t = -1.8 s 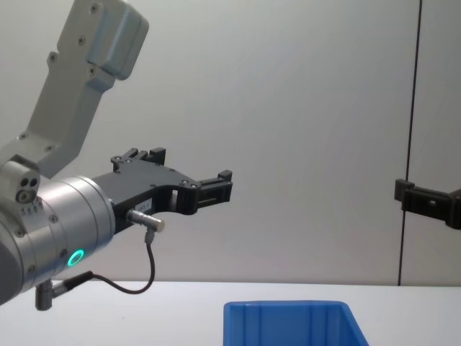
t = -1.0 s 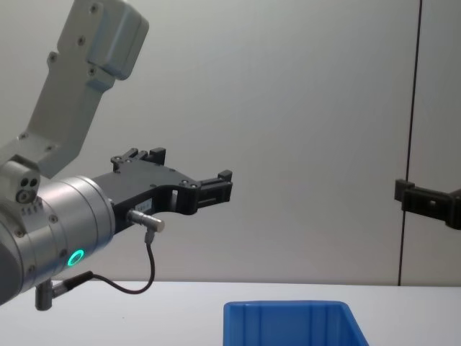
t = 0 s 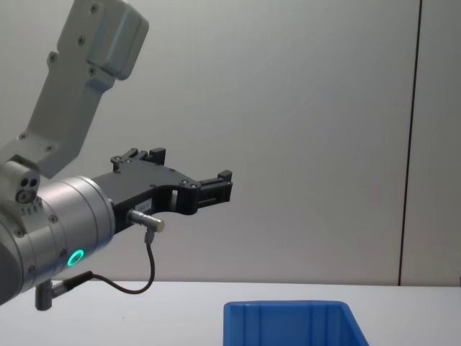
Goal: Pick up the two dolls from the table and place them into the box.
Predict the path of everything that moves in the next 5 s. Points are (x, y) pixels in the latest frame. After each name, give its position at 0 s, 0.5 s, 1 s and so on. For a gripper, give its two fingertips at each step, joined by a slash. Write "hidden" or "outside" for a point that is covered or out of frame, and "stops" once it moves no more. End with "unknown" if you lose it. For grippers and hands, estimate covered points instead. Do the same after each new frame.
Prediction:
tan toy animal: hidden hidden hidden hidden hidden hidden (455, 287) (398, 253) (331, 280) hidden hidden
right gripper: outside outside outside outside outside outside (452, 300)/(460, 289) (392, 261)/(416, 251) (325, 286)/(351, 275) (298, 312)/(338, 290) (338, 310)/(390, 287)

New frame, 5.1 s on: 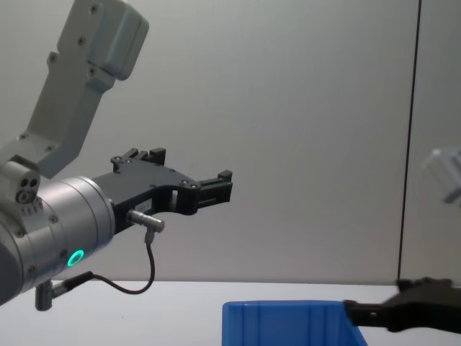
left gripper: (159, 154)/(226, 177) (159, 154)/(226, 177) (159, 154)/(226, 177) (159, 154)/(226, 177) (159, 154)/(226, 177) (159, 154)/(226, 177) (159, 154)/(226, 177) (159, 154)/(226, 177) (159, 154)/(226, 177) (160, 156)/(227, 179) (156, 182)/(220, 206)
right gripper: (349, 308)/(403, 286) (404, 334)/(459, 315) outside outside outside (402, 326)/(431, 314) (352, 309)/(384, 295) (303, 293)/(336, 276) (309, 290)/(356, 269) (337, 279)/(389, 258) (355, 273)/(408, 253)

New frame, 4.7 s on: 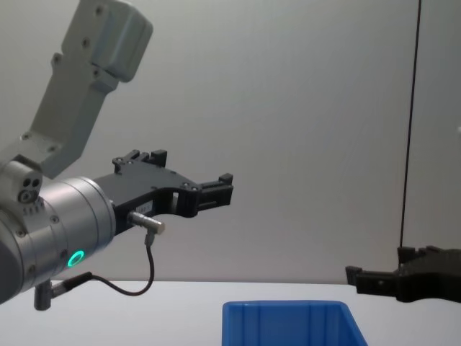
small blue toy: hidden hidden hidden hidden hidden hidden hidden hidden hidden (174, 317) (221, 247)
left gripper: (161, 156)/(228, 180) (152, 199)/(215, 223) (144, 241)/(203, 266) (136, 283)/(190, 309) outside outside outside outside outside (165, 306)/(186, 318) (211, 237)/(231, 248)
right gripper: (352, 274)/(404, 254) (357, 272)/(410, 252) (363, 271)/(416, 250) (368, 269)/(421, 249) stops

